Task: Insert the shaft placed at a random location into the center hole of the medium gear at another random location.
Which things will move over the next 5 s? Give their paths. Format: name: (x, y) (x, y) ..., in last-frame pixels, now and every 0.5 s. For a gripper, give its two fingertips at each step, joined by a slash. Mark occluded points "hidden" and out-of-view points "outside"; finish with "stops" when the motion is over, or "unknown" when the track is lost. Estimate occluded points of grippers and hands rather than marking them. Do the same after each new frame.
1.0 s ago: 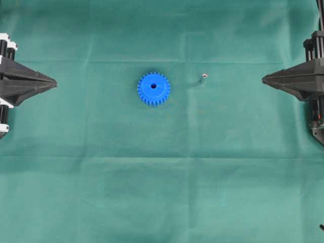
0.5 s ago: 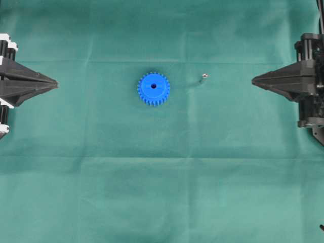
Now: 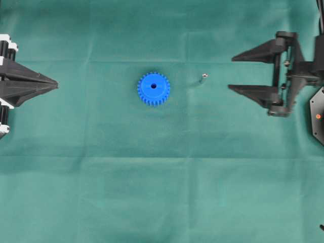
small metal shaft: (204, 78) (204, 78) (204, 78) (203, 79) (203, 79) (204, 68) (202, 68) (173, 73) (162, 76) (152, 78) (153, 82)
right gripper: (232, 59)/(228, 87) (210, 63)/(204, 86) (203, 68)/(197, 91) (201, 74)/(199, 81) (200, 74)/(199, 79) (202, 62)/(200, 68) (200, 62)/(198, 69) (169, 67)/(168, 74) (159, 70)/(157, 77) (148, 72)/(147, 79) (150, 77)/(148, 83)

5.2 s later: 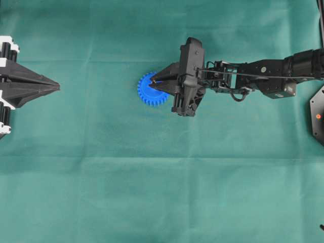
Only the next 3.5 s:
right gripper: (150, 78)/(149, 85) (151, 80)/(149, 87) (151, 80)/(149, 87) (151, 78)/(148, 90) (150, 70)/(146, 92) (150, 64)/(146, 88) (168, 62)/(163, 87) (189, 62)/(186, 87)

